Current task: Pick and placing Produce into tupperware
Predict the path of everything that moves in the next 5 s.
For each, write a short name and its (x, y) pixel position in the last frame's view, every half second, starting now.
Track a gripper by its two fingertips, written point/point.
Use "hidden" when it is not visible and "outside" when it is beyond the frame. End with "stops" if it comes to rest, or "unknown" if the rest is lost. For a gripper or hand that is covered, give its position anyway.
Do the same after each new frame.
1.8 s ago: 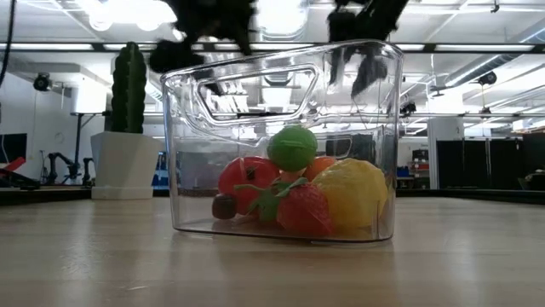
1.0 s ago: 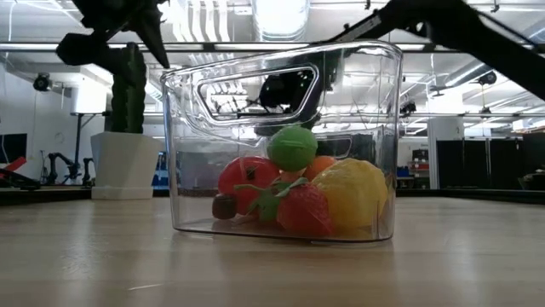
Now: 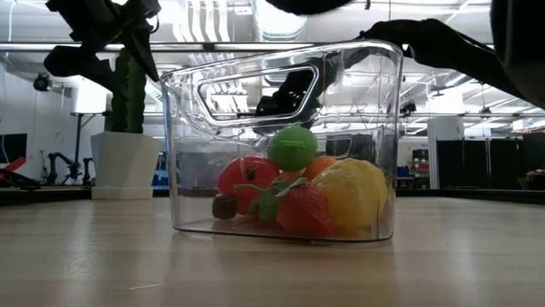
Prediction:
small red strawberry: hidden hidden hidden (284, 42) (319, 83) hidden hidden hidden hidden hidden hidden
robot's left gripper: (132, 96)/(157, 79) (131, 98)/(156, 82) (131, 98)/(156, 81) (153, 102)/(179, 86) (175, 103)/(200, 84) (191, 106)/(212, 93) (236, 150)/(247, 144) (254, 171)/(262, 167) (249, 194)/(260, 194) (251, 194)/(258, 194) (257, 191)/(261, 191)
robot's right gripper: (276, 190)/(292, 193) (281, 195)/(291, 196) (275, 162)/(284, 166) (273, 47)/(280, 60) (324, 104)/(328, 109) (288, 36)/(300, 53) (333, 1)/(350, 16) (345, 19)/(362, 30) (346, 28)/(363, 37) (347, 30)/(364, 39) (349, 34)/(367, 42)

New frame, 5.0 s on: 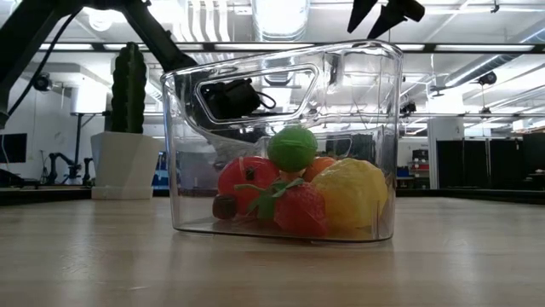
small red toy fruit: hidden (276, 78) (307, 68) (356, 168) hidden hidden hidden hidden hidden hidden hidden
robot's left gripper: (257, 191)/(261, 191) (275, 87)/(278, 78) (301, 72)/(309, 52) (303, 22)/outside outside (190, 11)/outside (150, 49)/(130, 12) (145, 78)/(130, 45) (146, 96)/(132, 67) (146, 100)/(133, 72) (146, 100)/(133, 72)
robot's right gripper: (349, 34)/(367, 42) (350, 33)/(367, 42) (356, 30)/(369, 41) (372, 16)/(375, 27) outside outside outside/(470, 9) outside/(437, 28) (433, 66)/(418, 93) (430, 79)/(416, 104) (430, 79)/(416, 105)

